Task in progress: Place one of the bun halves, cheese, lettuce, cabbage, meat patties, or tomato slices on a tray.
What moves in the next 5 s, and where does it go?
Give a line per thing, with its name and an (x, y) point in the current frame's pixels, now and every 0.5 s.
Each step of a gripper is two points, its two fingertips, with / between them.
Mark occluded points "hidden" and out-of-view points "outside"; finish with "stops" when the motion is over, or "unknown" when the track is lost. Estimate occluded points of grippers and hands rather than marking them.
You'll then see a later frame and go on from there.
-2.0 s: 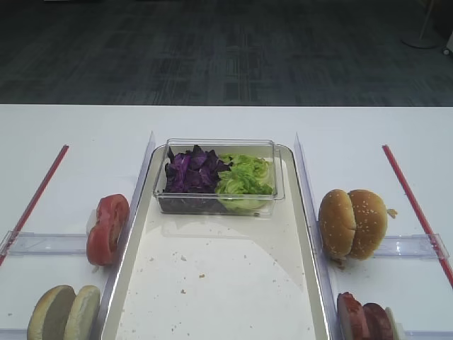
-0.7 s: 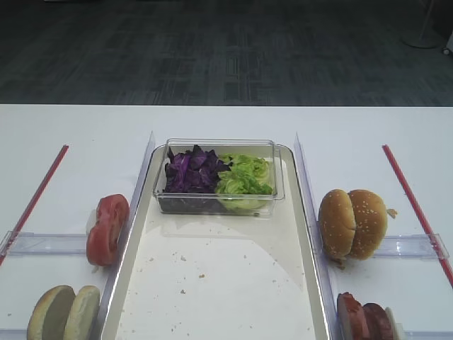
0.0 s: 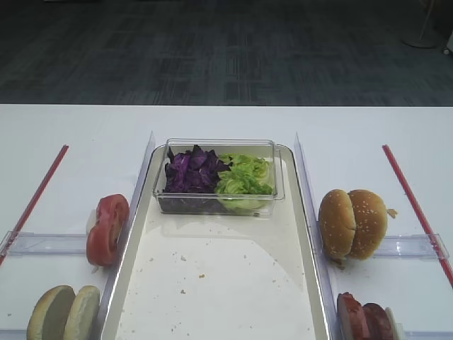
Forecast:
robot's left gripper: outside outside outside outside outside outside/(15, 296) outside/(45, 329) (34, 327)/(94, 337) (38, 315)/(100, 321) (47, 308)/(107, 312) (57, 300)/(114, 303)

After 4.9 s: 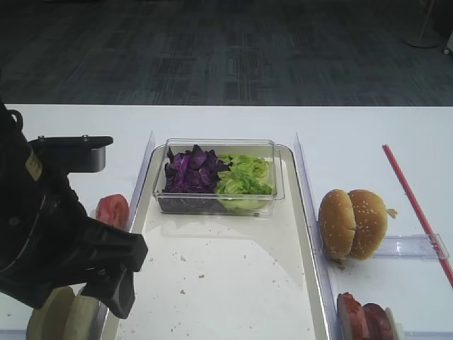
pale flat bun half: (81, 319) (81, 319) (81, 319) (82, 319) (84, 319) (84, 319) (84, 320) (79, 322) (74, 323) stops
robot's left gripper: (54, 301)/(113, 305) (62, 316)/(116, 321) (74, 318)/(125, 324) (79, 317)/(125, 323) (78, 321)/(119, 326) (77, 326)/(117, 331) (77, 330)/(109, 336) (78, 329)/(98, 333) (74, 330)/(82, 332) stops

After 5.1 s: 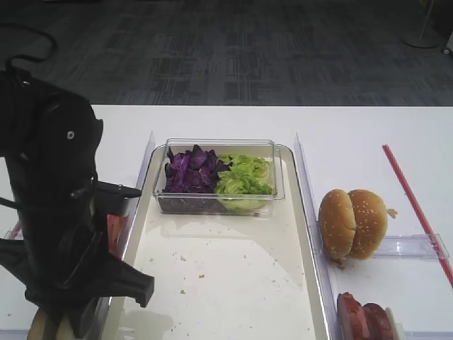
pale flat bun half: (72, 321) (78, 313) (91, 298) (105, 284) (121, 275) (140, 284) (163, 263) (185, 242) (202, 256) (215, 275) (215, 278)
golden-crusted bun half: (46, 321) (53, 322) (62, 321) (72, 320) (81, 320) (88, 324) stops
robot's left gripper: (73, 328)/(81, 330) (77, 313)/(85, 315) (101, 279)/(108, 280) (104, 275)/(111, 277) (112, 268)/(120, 269) (132, 280)/(140, 281) (163, 277)/(169, 279) (177, 238)/(182, 238) (195, 259)/(199, 259) (208, 275)/(212, 275) (211, 281)/(215, 280)

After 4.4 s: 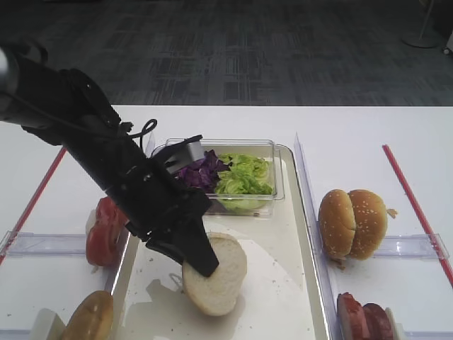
pale flat bun half: (214, 274) (215, 277) (216, 280) (217, 283) (229, 294) (233, 304) stops
robot's left gripper: (207, 272)/(211, 271) (211, 281)/(215, 281) (211, 281)/(215, 281) (210, 280)/(216, 279) (208, 275)/(219, 274) (197, 275)/(210, 275) (199, 267)/(214, 268) (182, 277)/(197, 278) (187, 252)/(202, 255) (159, 214)/(177, 221) (133, 191)/(153, 199)

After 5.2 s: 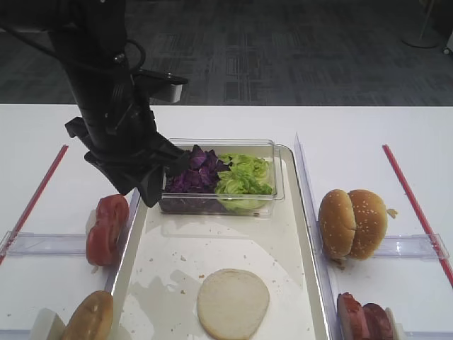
robot's left gripper: (132, 191)/(151, 198) (96, 177)/(116, 183) (49, 166)/(71, 170) (35, 164)/(57, 167) (33, 161)/(56, 164) outside/(20, 121) outside outside outside outside outside

